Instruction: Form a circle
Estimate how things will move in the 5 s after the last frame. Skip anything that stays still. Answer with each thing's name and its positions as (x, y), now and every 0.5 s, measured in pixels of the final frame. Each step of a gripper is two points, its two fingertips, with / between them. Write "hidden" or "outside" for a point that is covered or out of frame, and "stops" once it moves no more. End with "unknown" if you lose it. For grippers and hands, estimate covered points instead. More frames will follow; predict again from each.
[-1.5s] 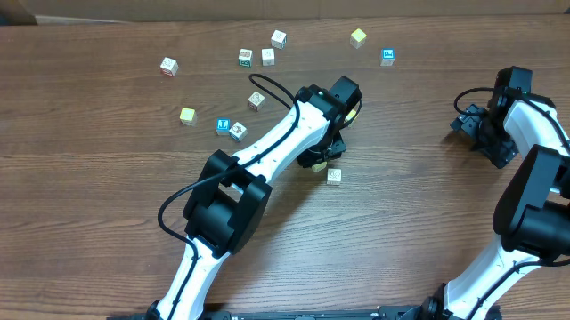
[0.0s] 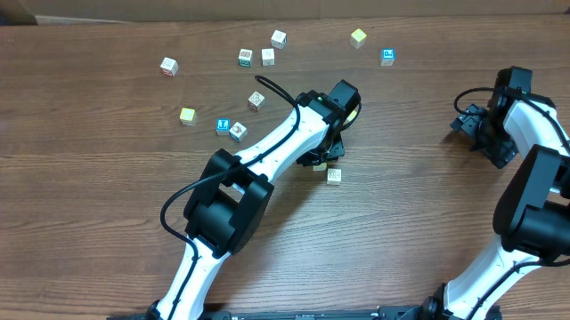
robot's left gripper: (312, 159)/(323, 156) (313, 160)/(324, 157) (315, 162)/(327, 159) (315, 162)/(327, 160) (314, 162)/(327, 160) (310, 162)/(332, 160) (311, 144)/(339, 140) (290, 115)/(307, 112) (249, 115)/(261, 115) (233, 119)/(249, 118) (240, 122)/(258, 122)

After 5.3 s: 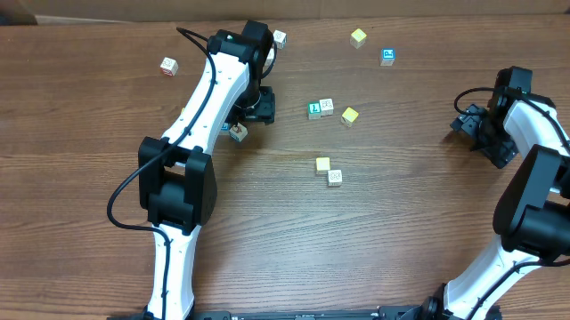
robot's left gripper: (235, 122)/(263, 121) (237, 116)/(253, 113) (239, 121)/(259, 115) (223, 132)/(246, 117) (226, 134)/(244, 121) (228, 132)/(243, 121) (227, 133)/(243, 122) stops

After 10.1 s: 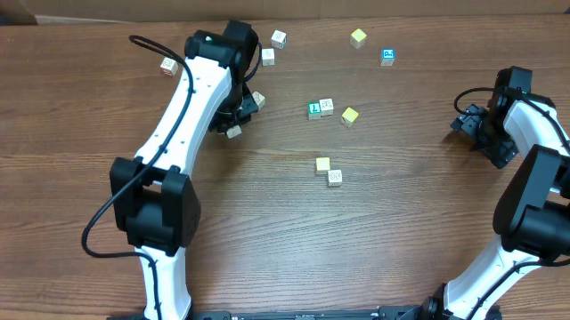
white block with dark picture: (232, 130) (263, 152) (274, 161) (285, 170) (292, 176) (292, 176) (294, 176) (298, 178) (302, 179) stops
robot's left gripper: (224, 128)/(232, 125) (255, 148)/(264, 146) (283, 166)/(291, 164) (282, 174)/(296, 171) (280, 173)/(296, 170) (283, 173)/(297, 170) (285, 175)/(297, 172) (292, 179)/(304, 177) (294, 177)/(307, 175) (290, 176)/(311, 173) (290, 174)/(310, 171)

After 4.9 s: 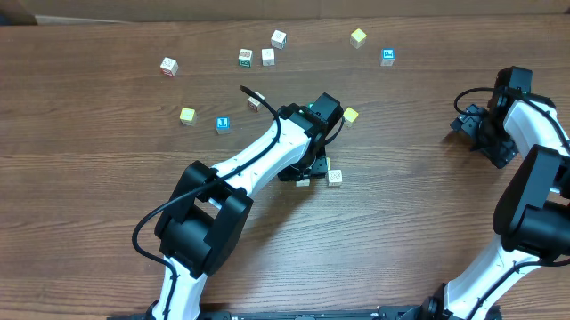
robot's left gripper: (290, 174)/(311, 172) (283, 167)/(302, 163) (282, 163)/(295, 160) (288, 162)/(288, 162) (287, 156)/(287, 156) (285, 156)/(285, 156) (289, 140)/(289, 140) (295, 161)/(296, 161) (300, 165)/(300, 165) (298, 161)/(298, 161) (281, 178)/(282, 178)

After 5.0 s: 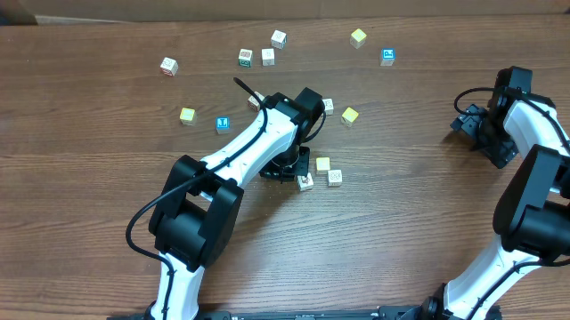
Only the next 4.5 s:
robot's left gripper: (281, 178)/(282, 178) (290, 180)/(290, 180) (291, 181)/(291, 181) (295, 179)/(295, 179) (293, 185)/(294, 185) stops

